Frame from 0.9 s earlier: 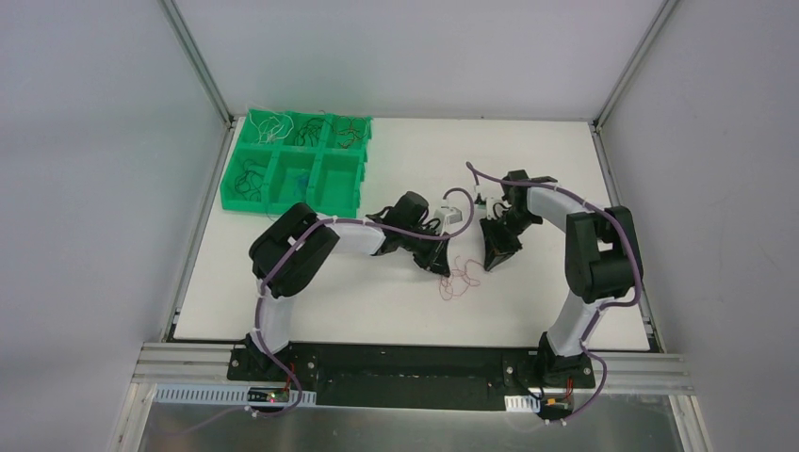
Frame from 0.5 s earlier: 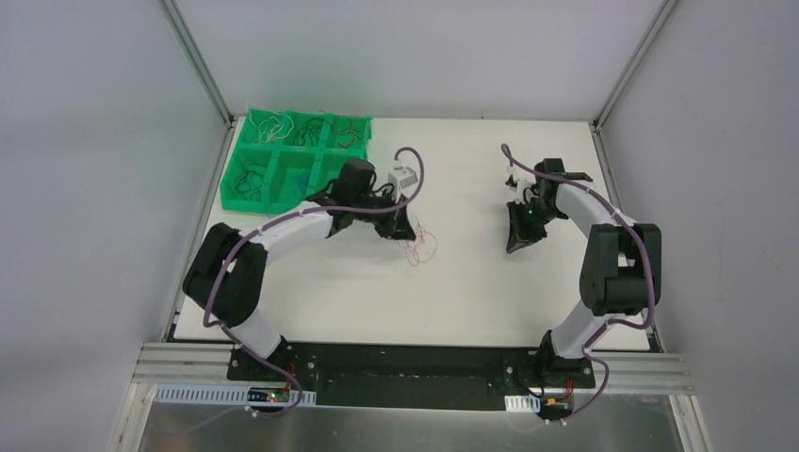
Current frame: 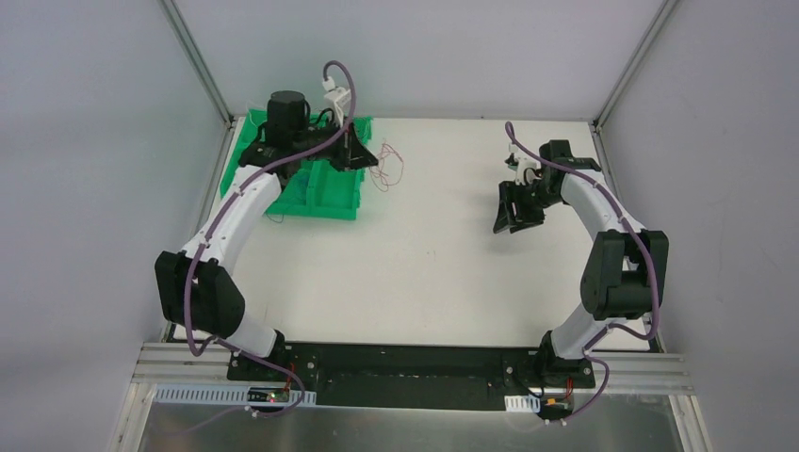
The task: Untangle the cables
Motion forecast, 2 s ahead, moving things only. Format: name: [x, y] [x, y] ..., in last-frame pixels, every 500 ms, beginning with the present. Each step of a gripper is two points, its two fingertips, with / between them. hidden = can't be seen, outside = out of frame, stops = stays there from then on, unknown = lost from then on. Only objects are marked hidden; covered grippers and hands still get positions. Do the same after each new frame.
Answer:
thin red cable: [386, 166] [335, 171] [336, 182] stops
robot's left gripper: [379, 160]/[380, 161] [332, 163]/[332, 163] [323, 165]/[338, 162] [277, 132]/[310, 133] [257, 175]/[293, 170]
robot's right gripper: [495, 230]/[509, 230] [492, 228]/[517, 227] [494, 232]/[520, 230] [492, 209]/[520, 207] [486, 196]/[513, 198]

